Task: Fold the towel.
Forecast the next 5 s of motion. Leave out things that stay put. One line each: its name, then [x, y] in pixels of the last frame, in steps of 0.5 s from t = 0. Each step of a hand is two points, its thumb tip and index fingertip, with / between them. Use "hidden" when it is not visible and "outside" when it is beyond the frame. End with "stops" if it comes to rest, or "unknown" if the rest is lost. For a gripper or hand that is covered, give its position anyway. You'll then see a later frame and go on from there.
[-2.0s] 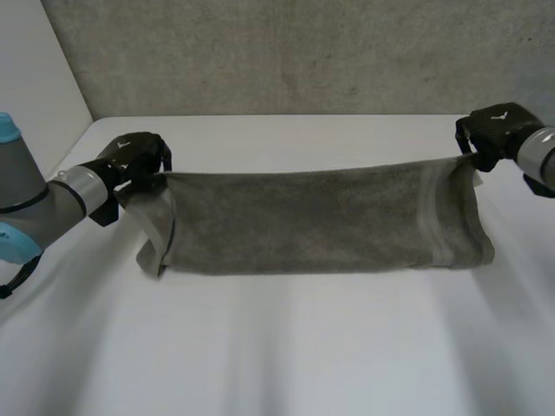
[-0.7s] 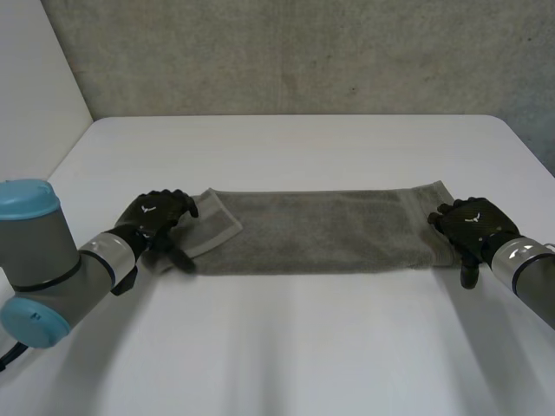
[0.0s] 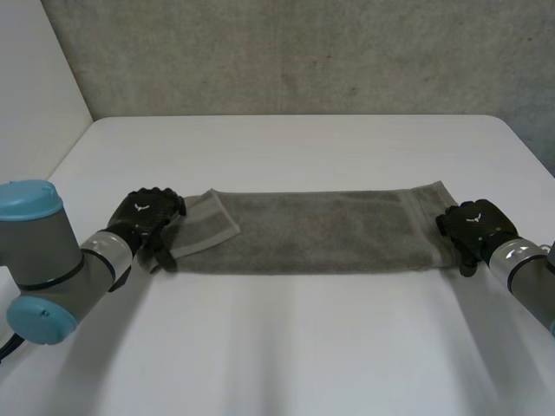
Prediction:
grey towel: [308, 231] [317, 228] [320, 231] [324, 233] [324, 234] [322, 234] [317, 234] [316, 234] stops
left hand: [172, 268]/[184, 214] [165, 261]/[176, 207] [178, 255]/[193, 199] [192, 249]/[210, 191] [213, 251]/[232, 201] [227, 248]/[244, 207] [197, 219]/[205, 185] [184, 215]/[194, 190] [214, 231]/[225, 198] [199, 237]/[208, 196] [171, 217]/[171, 177]
right hand: [467, 273]/[438, 223] [484, 250]/[461, 211] [487, 252]/[464, 213] [490, 254]/[467, 215] [491, 257]/[467, 217] [491, 259]/[466, 219] [491, 260]/[465, 219] [492, 262]/[465, 220] [491, 263]/[464, 222] stops

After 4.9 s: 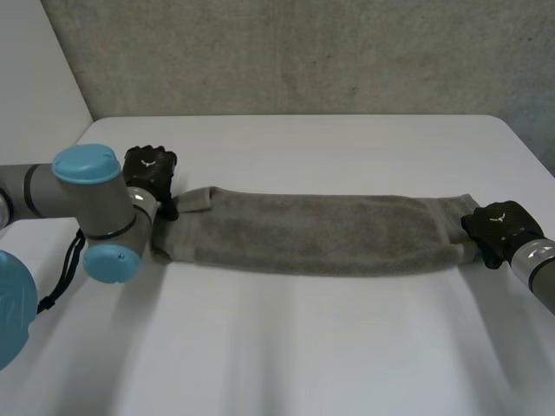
grey towel: [313, 233] [312, 233] [345, 233] [322, 237] [309, 240] [309, 241] [324, 237] [305, 240] [305, 241] [300, 247] [300, 246]
left hand: [173, 218]/[171, 177] [166, 214]/[170, 176] [186, 240]/[196, 193] [192, 223]/[201, 173] [218, 224]/[229, 173] [231, 233]/[244, 182] [229, 224]/[240, 171] [226, 216]/[235, 158] [277, 225]/[289, 171] [270, 270]/[284, 218] [228, 198]/[232, 134]
right hand: [491, 265]/[463, 224] [491, 266]/[463, 225] [539, 250]/[511, 209] [398, 239]/[364, 194] [371, 261]/[332, 204] [400, 274]/[370, 228] [398, 214]/[369, 173] [295, 263]/[258, 217] [363, 250]/[336, 184] [339, 274]/[325, 212] [400, 192]/[396, 112]

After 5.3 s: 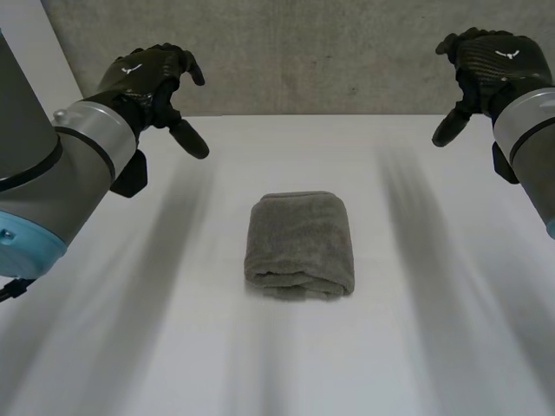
grey towel: [300, 246] [300, 246] [300, 246] [299, 210] [312, 228] [330, 276] [330, 276] [369, 130] [377, 238] [377, 238] [377, 221]
left hand: [204, 155]/[201, 83] [206, 161]/[205, 90] [204, 157]/[202, 84] [202, 154]/[200, 79] [195, 147]/[193, 72] [188, 141]/[184, 65] [189, 145]/[186, 68] [188, 144]/[185, 68] [186, 140]/[183, 63] stops
right hand: [437, 142]/[438, 51] [423, 151]/[413, 60] [419, 154]/[406, 64] [354, 167]/[335, 105] [319, 162]/[287, 97] [324, 169]/[277, 87] [357, 284]/[312, 231] [382, 48]/[360, 4] [369, 230]/[316, 169] [382, 241]/[350, 190] [378, 192]/[352, 153]

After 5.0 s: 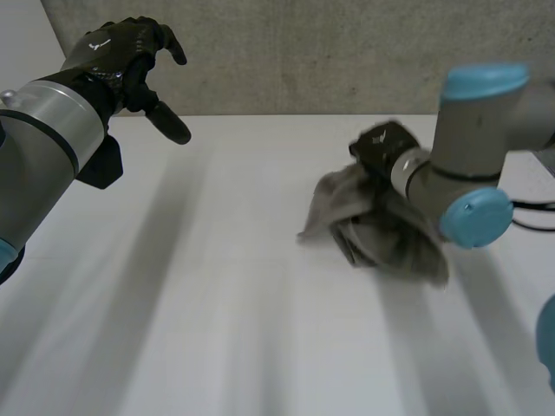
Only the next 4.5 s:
grey towel: [377, 221] [301, 132] [306, 118] [334, 121] [283, 205] [224, 254] [224, 255] [234, 251] [284, 232] [314, 221]
left hand: [186, 140]/[183, 62] [185, 138]/[181, 60] [184, 137]/[180, 59] [183, 135]/[180, 56] [180, 129]/[175, 48] [178, 129]/[174, 48] [180, 133]/[177, 53] [180, 132]/[177, 52] [180, 131]/[176, 49] [180, 130]/[176, 47]
right hand: [378, 192]/[352, 153] [373, 159]/[356, 110] [375, 104]/[358, 52] [398, 45]/[368, 4] [346, 164]/[305, 103] [359, 266]/[307, 197] [306, 244]/[272, 172] [246, 278]/[215, 221] [297, 271]/[261, 210] [328, 267]/[289, 204]

